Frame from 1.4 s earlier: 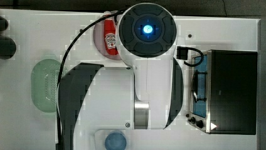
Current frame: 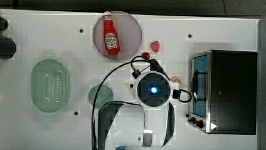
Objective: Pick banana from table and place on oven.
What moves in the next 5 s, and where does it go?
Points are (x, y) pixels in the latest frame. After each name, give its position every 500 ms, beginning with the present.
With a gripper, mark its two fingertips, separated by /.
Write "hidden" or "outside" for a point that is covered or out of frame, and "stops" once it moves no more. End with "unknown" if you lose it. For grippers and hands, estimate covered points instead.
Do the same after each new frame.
peeled yellow banana: (138, 88) (138, 88) (138, 88) hidden hidden hidden hidden hidden (240, 98) (232, 95) (228, 92)
gripper: (153, 98)/(140, 79) (151, 99)/(141, 84) (150, 95)/(141, 82) (146, 96)/(140, 88) (145, 87)/(141, 81) (148, 91)/(142, 82) (160, 84)/(153, 73) (218, 84)/(211, 74) (257, 104)/(251, 95) (251, 104)/(242, 93) (250, 103)/(235, 86)

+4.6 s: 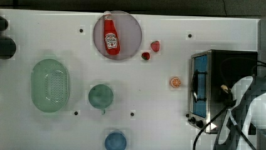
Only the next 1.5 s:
peeled yellow banana: (231, 95) (227, 91) (224, 89) hidden
gripper: (250, 105)/(240, 92) (250, 103)/(235, 85) (231, 104)/(212, 85) (172, 89)/(153, 64)

